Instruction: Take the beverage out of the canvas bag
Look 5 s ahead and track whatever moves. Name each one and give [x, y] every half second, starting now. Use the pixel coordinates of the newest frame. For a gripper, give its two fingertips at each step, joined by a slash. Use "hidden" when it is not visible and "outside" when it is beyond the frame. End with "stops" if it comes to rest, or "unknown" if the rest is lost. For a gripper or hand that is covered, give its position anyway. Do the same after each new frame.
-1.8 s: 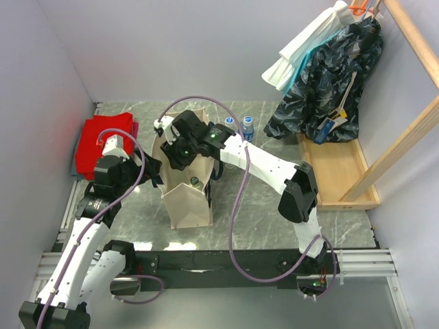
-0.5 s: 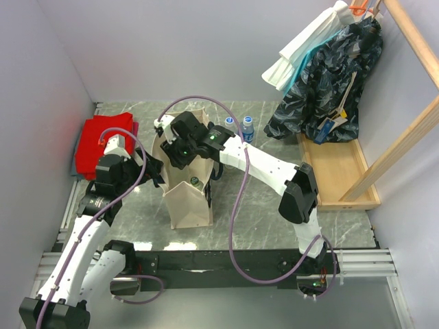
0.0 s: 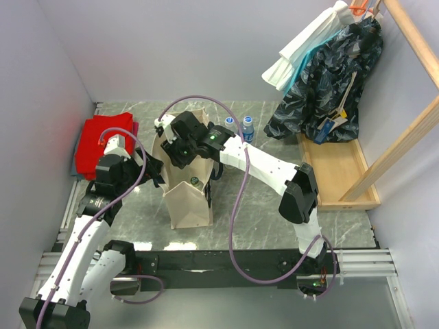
clear plastic water bottle with blue cap: hidden hidden [183, 167] [183, 165] [184, 162] [185, 159] [187, 151] [190, 142] [196, 128] [208, 126] [215, 123]
robot's right gripper: [173, 163]/[179, 156] [173, 163]/[179, 156] [174, 161]/[180, 155] [173, 157]/[179, 150] [172, 153]/[179, 146] [176, 144]/[182, 137] [176, 135]/[184, 128] [179, 130]/[186, 123] [188, 111]/[197, 104] [196, 108]/[206, 101] [203, 102]/[213, 95]

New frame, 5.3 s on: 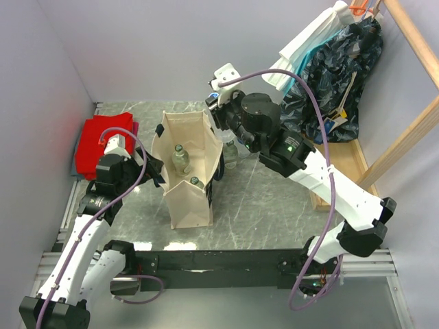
clear plastic water bottle with blue cap: [219, 121] [230, 119] [243, 121] [252, 125] [257, 132] [258, 142] [257, 148] [254, 153] [252, 153] [250, 150] [249, 151]
robot's right gripper: [209, 102]/[220, 95] [221, 98]/[232, 92] [235, 99]/[246, 95] [249, 101]/[260, 98] [254, 105]/[265, 103] [254, 118]/[264, 117] [256, 125]/[265, 124] [253, 134]/[262, 133] [252, 133]/[261, 132] [250, 132]/[259, 131] [249, 134]/[258, 133]

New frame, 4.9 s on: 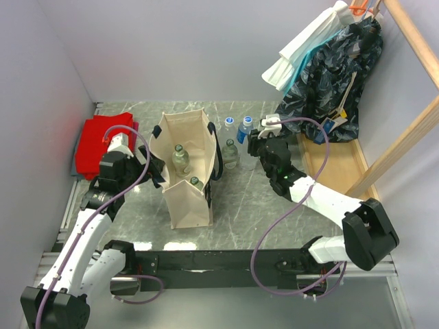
robot's right gripper: [249, 134]/[258, 133] [247, 136]/[256, 135] [247, 136]/[255, 135] [247, 135]/[255, 135] [244, 123]/[261, 122] [247, 109]/[268, 108] [237, 102]/[259, 97] [229, 101]/[250, 93] [219, 106]/[238, 96] [207, 115]/[225, 104] [194, 118]/[211, 105]

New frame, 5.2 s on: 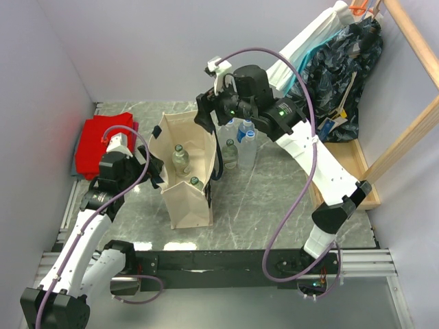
robot's right gripper: [194, 120]/[211, 106] [191, 124]/[207, 111] [190, 127]/[206, 114] [189, 131]/[205, 118] [179, 144]/[192, 131] [176, 153]/[189, 141] [175, 154]/[187, 142] [175, 155]/[187, 143] [175, 153]/[188, 141] [173, 151]/[186, 140] [173, 161]/[185, 150]

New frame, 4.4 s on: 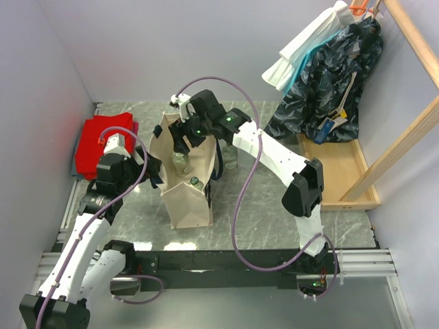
robot's right gripper: [174, 151]/[187, 139] [173, 161]/[185, 150] [169, 157]/[181, 146] [172, 155]/[181, 146] [173, 156]/[182, 148] [176, 150]/[181, 145] [176, 150]/[181, 146] [176, 150]/[181, 145] [177, 150]/[182, 146] [178, 152]/[183, 147] [180, 153]/[185, 148]

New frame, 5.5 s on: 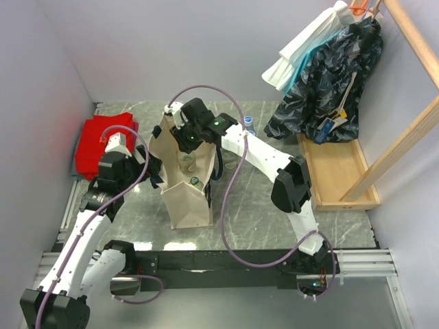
glass bottle with green cap: [187, 159] [187, 154] [187, 149] [187, 144] [189, 140] [191, 137] [207, 134] [220, 128] [232, 129] [242, 139] [242, 153]
robot's right gripper: [180, 150]/[185, 144] [179, 145]/[185, 140] [179, 137]/[185, 132] [180, 138]/[186, 132] [183, 128]/[190, 121] [183, 128]/[190, 121] [203, 121]/[211, 114] [214, 117]/[223, 111] [229, 116]/[237, 111] [237, 126]/[246, 121] [236, 141]/[244, 137]

